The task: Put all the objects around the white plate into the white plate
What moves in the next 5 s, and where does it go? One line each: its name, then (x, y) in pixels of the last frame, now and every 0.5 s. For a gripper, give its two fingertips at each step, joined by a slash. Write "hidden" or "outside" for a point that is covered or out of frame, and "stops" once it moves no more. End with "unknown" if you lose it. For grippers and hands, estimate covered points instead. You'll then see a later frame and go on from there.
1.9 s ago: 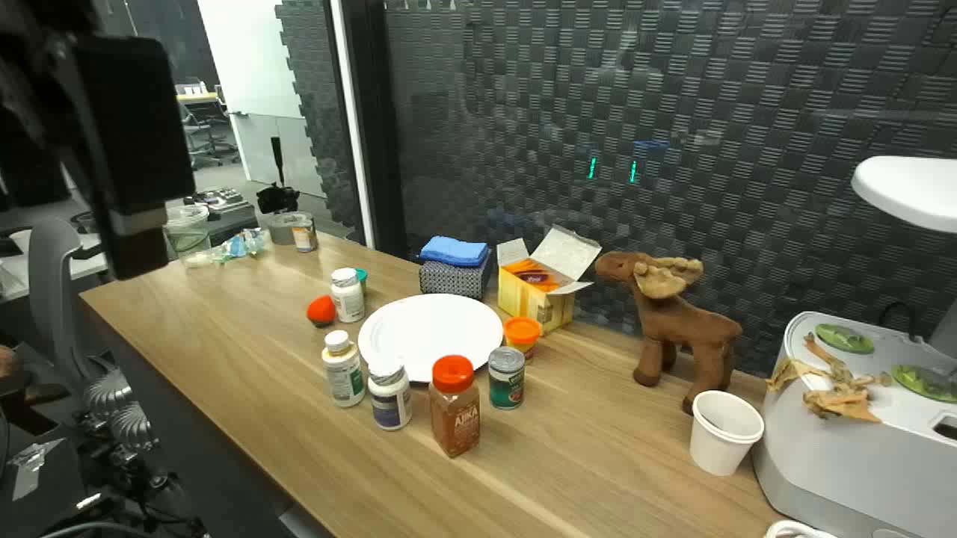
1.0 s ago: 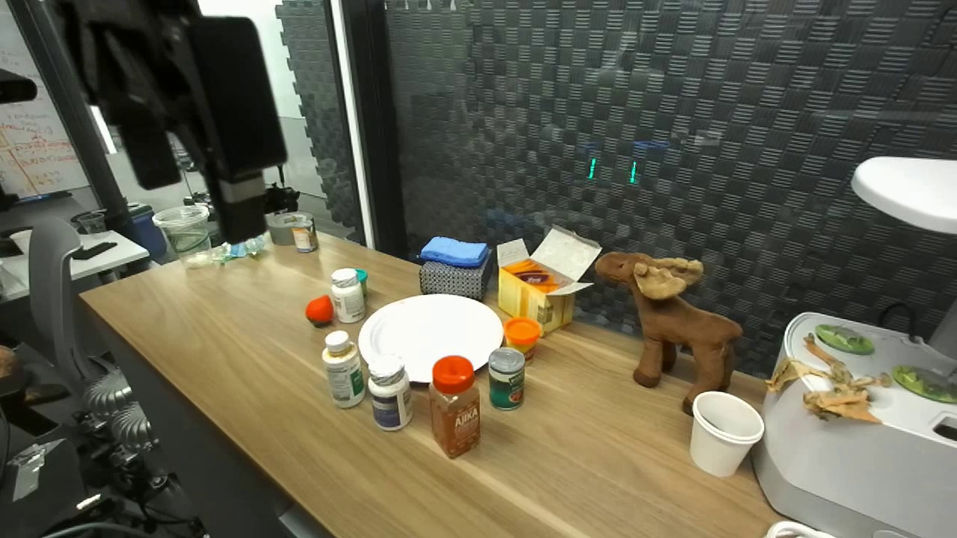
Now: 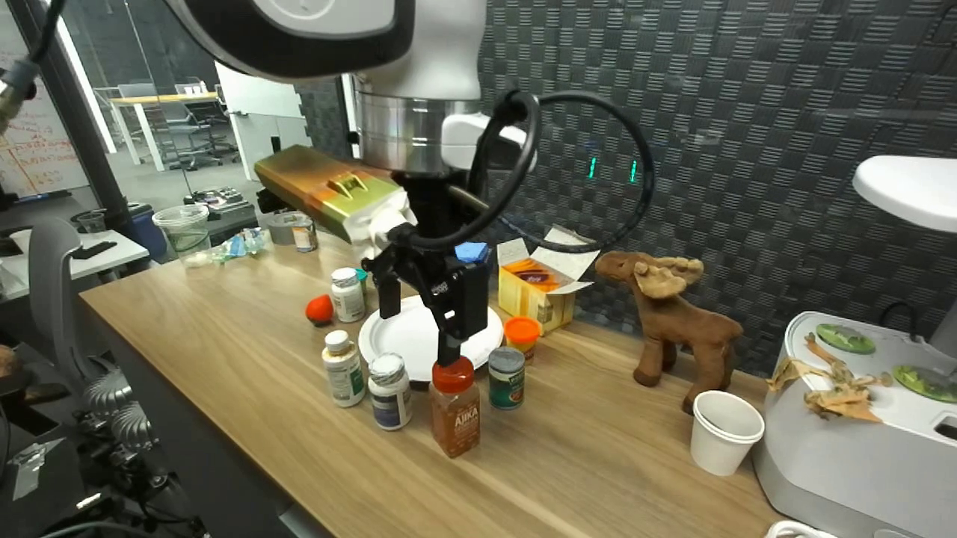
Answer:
spice jar with red lid: (455, 407) (455, 407) (455, 407) (455, 407) (460, 399) (454, 299) (421, 260) (426, 265) (444, 283) (458, 298) (459, 299)
gripper: (444, 360)/(389, 318) (480, 385)/(424, 341) (470, 392)/(418, 348) (467, 405)/(428, 367) (467, 403)/(443, 377) (466, 290)/(438, 274) (423, 222)/(396, 214) (434, 254)/(407, 246) (459, 268)/(434, 261) (471, 284)/(446, 276) (479, 282)/(444, 272)

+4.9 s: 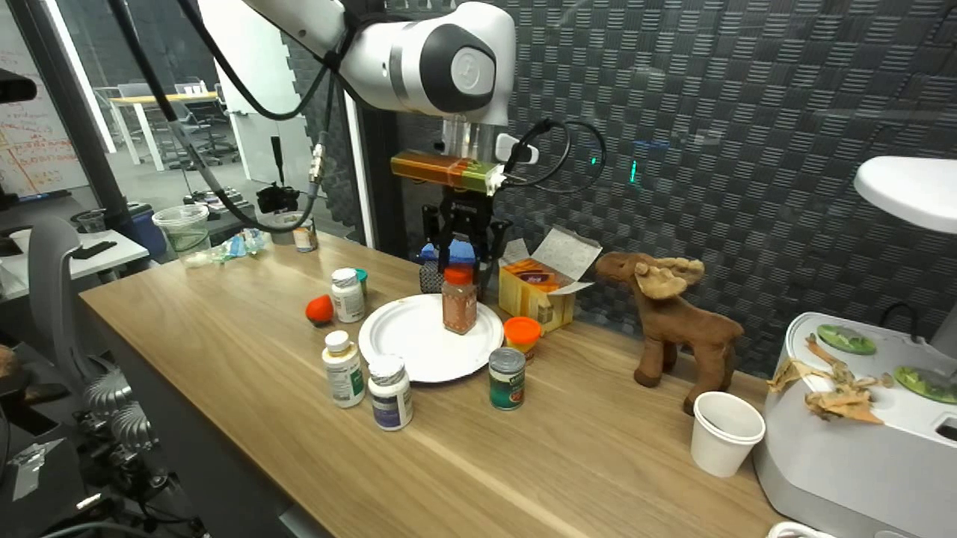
yellow tub with orange lid: (522, 338) (522, 338) (522, 338) (522, 338) (522, 338) (526, 337) (530, 335) (508, 328) (476, 318) (461, 316) (456, 320)
gripper: (477, 284)/(446, 275) (509, 259)/(454, 245) (548, 292)/(486, 274) (553, 314)/(496, 292) (533, 344)/(479, 322) (530, 347)/(494, 332) (545, 347)/(515, 336) (532, 323)/(501, 312) (493, 321)/(460, 313) (472, 318)/(439, 313) (470, 323)/(437, 319)

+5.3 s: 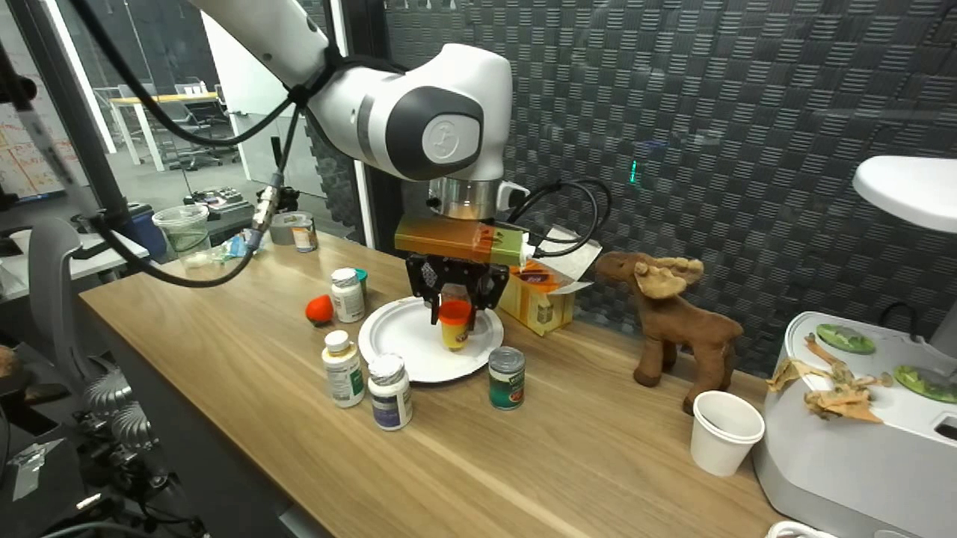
green can with grey top: (507, 378) (507, 378) (507, 378) (507, 378) (507, 378) (507, 378) (507, 378) (507, 378) (511, 378) (495, 330) (447, 332)
gripper: (470, 328)/(437, 324) (475, 334)/(437, 328) (501, 318)/(442, 310) (517, 317)/(454, 307) (516, 352)/(451, 338) (521, 363)/(456, 348) (520, 380)/(456, 363) (532, 377)/(472, 361) (528, 377)/(497, 370) (512, 326)/(481, 323) (463, 330)/(434, 327)

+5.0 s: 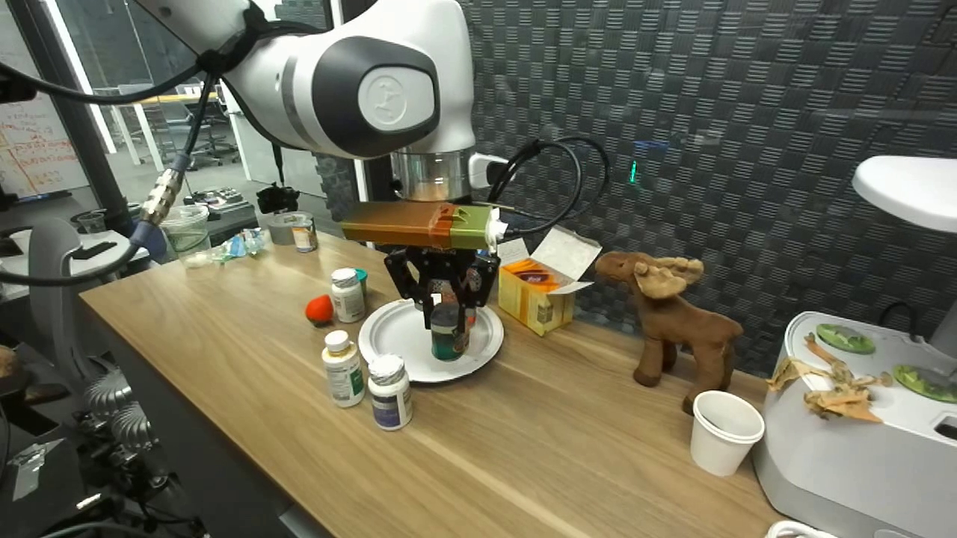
gripper: (463, 330)/(434, 327) (447, 339)/(418, 337) (450, 340)/(422, 337) (455, 339)/(427, 335) (454, 343)/(426, 340) (473, 331)/(415, 325) (465, 327)/(411, 307) (423, 343)/(385, 306) (372, 360)/(347, 314) (369, 385)/(350, 336) (383, 394)/(363, 344)

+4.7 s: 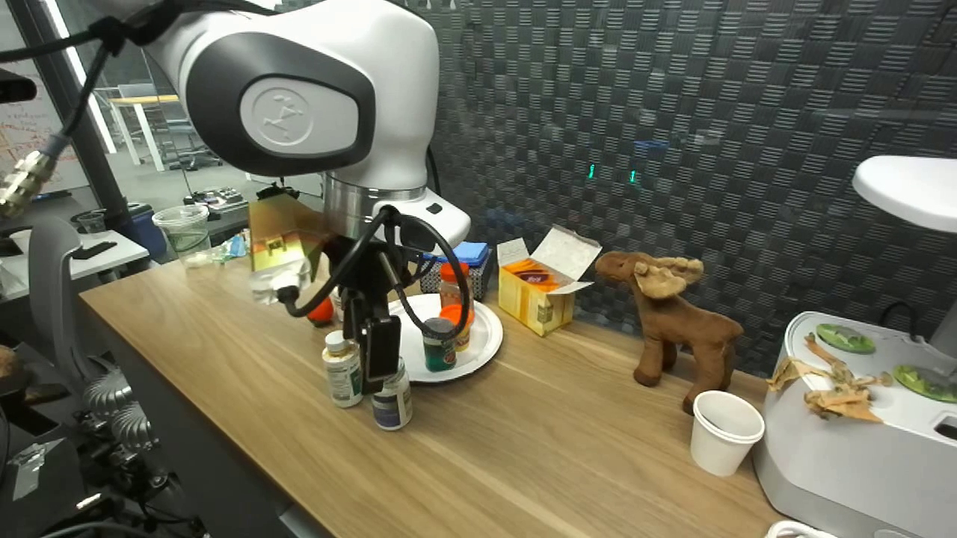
white bottle with purple label: (390, 393) (390, 393) (388, 392) (397, 350) (396, 276) (382, 268) (380, 283) (403, 285) (414, 293) (418, 297) (421, 297)
gripper: (371, 391)/(352, 341) (389, 393)/(369, 345) (386, 388)/(377, 364) (395, 348)/(383, 328) (401, 258)/(381, 251) (375, 243)/(353, 238) (384, 275)/(363, 268) (405, 278)/(385, 272) (422, 284)/(401, 278) (424, 290)/(402, 284) (440, 276)/(395, 266)

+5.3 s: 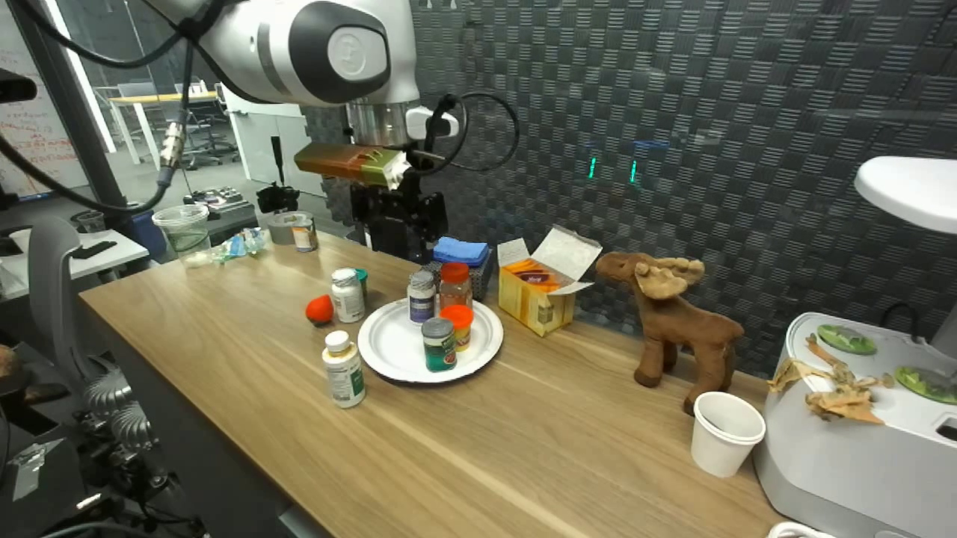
white bottle with green label: (342, 369) (342, 369) (342, 369) (342, 369) (342, 369) (343, 369) (347, 360) (351, 321) (370, 307) (390, 311) (410, 315)
gripper: (429, 263)/(383, 252) (370, 279)/(326, 255) (356, 333)/(315, 299) (354, 353)/(313, 319) (354, 353)/(313, 322) (350, 354)/(328, 340) (351, 343)/(337, 335) (353, 292)/(337, 286) (375, 287)/(359, 282) (402, 284)/(386, 279) (414, 295)/(399, 290)

